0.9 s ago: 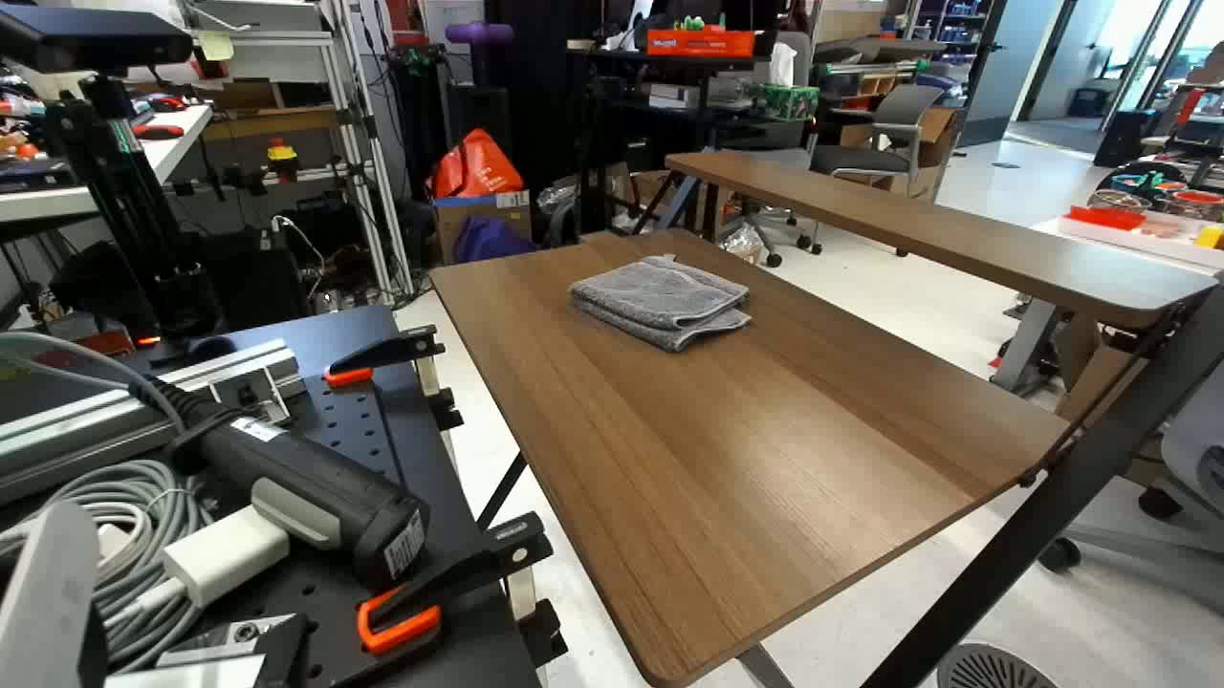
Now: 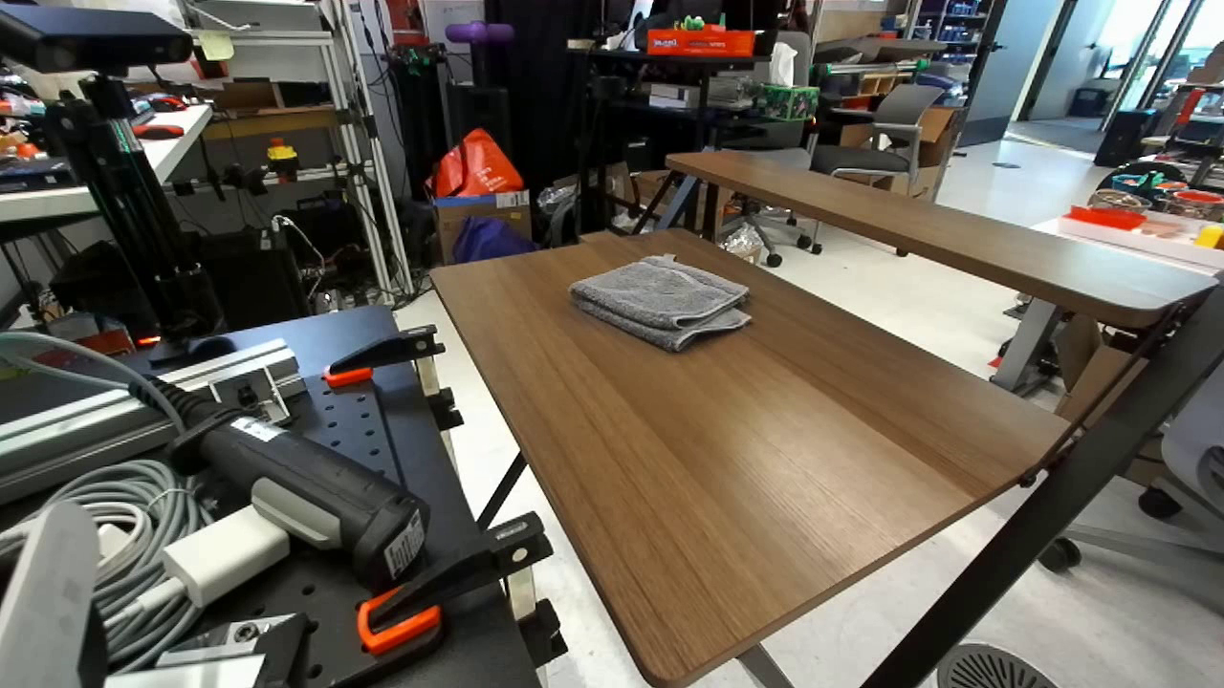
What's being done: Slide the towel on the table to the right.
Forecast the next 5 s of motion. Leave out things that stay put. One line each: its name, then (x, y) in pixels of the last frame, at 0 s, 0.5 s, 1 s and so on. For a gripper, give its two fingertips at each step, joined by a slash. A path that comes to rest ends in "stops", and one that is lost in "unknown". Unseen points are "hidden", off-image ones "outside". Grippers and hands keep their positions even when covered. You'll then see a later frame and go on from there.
folded gray towel: (660, 302) (660, 302) (660, 302) (660, 302) (660, 302) (660, 302) (660, 302) (660, 303) (657, 312) (654, 321) (652, 333)
gripper: outside outside (535, 89)/(525, 76) (591, 149)/(579, 138) (627, 211)/(615, 194) (648, 252)/(636, 232) (664, 270)/(651, 249) (665, 287)/(652, 265) (662, 301)/(649, 278) (657, 306)/(645, 282) (652, 331)/(648, 302)

